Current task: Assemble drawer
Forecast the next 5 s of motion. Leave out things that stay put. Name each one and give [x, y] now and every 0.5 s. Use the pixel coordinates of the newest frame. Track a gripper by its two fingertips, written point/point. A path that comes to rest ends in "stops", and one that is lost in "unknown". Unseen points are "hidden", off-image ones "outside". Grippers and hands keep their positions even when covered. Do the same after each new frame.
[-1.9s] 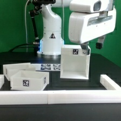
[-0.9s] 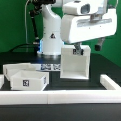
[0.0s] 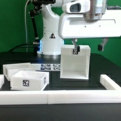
white drawer housing: [75, 62] [75, 62] [75, 62] [75, 62] [75, 62] [75, 62] [76, 62] [76, 63] [76, 66] [77, 69] [79, 71]
gripper: [79, 51]/[98, 50] [78, 44]/[97, 44] [77, 44]/[95, 44] [77, 44]/[94, 44] [81, 50]/[97, 50] [82, 51]/[95, 51] [88, 51]/[89, 51] [88, 51]/[89, 51] [89, 54]/[90, 54] [92, 57]/[93, 57] [96, 60]/[97, 60]

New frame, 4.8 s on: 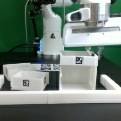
white drawer housing: [78, 71] [81, 71] [83, 70] [85, 70] [88, 71] [91, 72] [95, 73] [96, 73] stops
gripper: [94, 59]/[96, 59] [97, 60]/[98, 60] [100, 60]/[101, 60] [99, 60]/[100, 60] [98, 60]/[99, 60] [98, 61]/[98, 61] [102, 64]/[102, 64] [103, 65]/[104, 65] [99, 63]/[106, 65] [96, 54]/[112, 56] [89, 45]/[109, 43]

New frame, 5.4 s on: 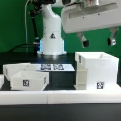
white drawer tray with knob: [30, 81] [30, 81] [30, 81] [30, 81] [30, 81] [30, 81] [30, 81] [30, 81] [30, 81] [29, 81] [27, 81]
gripper: [88, 46]/[109, 44] [76, 46]/[100, 43] [54, 48]/[76, 46] [43, 55]/[64, 54] [35, 59]/[56, 58] [31, 70]/[52, 69] [28, 71]/[48, 71] [32, 79]/[51, 79] [33, 82]/[51, 83] [36, 83]/[48, 84] [42, 83]/[43, 83]

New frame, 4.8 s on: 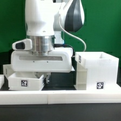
white drawer tray with knob: [27, 81] [26, 81] [26, 79] [27, 79] [34, 81] [36, 82] [43, 83] [46, 83] [55, 83] [58, 84] [62, 84]
gripper: [41, 83]/[44, 83] [42, 83]/[43, 83] [41, 81]/[42, 81] [41, 81]/[42, 81] [44, 80]/[45, 80] [42, 80]/[43, 80] [43, 80]/[43, 80] [42, 81]/[42, 80] [51, 81]/[51, 81] [54, 81]/[54, 81] [57, 82]/[57, 81]

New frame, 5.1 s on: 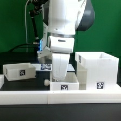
white drawer tray with knob: [63, 85] [65, 85] [70, 85] [70, 85] [70, 85] [71, 85] [73, 85] [73, 85] stops
gripper: [57, 82]/[57, 81] [58, 82]/[58, 82] [62, 83]/[61, 82] [62, 83]/[62, 82] [62, 83]/[62, 83] [64, 83]/[64, 83] [65, 83]/[65, 83] [66, 84]/[65, 83] [66, 84]/[66, 83] [66, 85]/[66, 82] [68, 79]/[66, 73]

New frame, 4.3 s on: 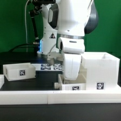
white drawer tray with knob: [74, 86] [74, 86] [74, 86] [74, 86] [74, 86] [74, 86] [75, 86] [82, 86] [88, 85] [90, 85] [93, 85]
gripper: [66, 84]/[65, 83] [68, 84]/[66, 78] [64, 74]/[62, 69] [55, 80]/[53, 73] [47, 84]/[45, 77] [51, 86]/[48, 78] [56, 88]/[53, 80] [62, 87]/[59, 79] [72, 87]/[68, 79] [76, 87]/[72, 79] [79, 87]/[75, 79]

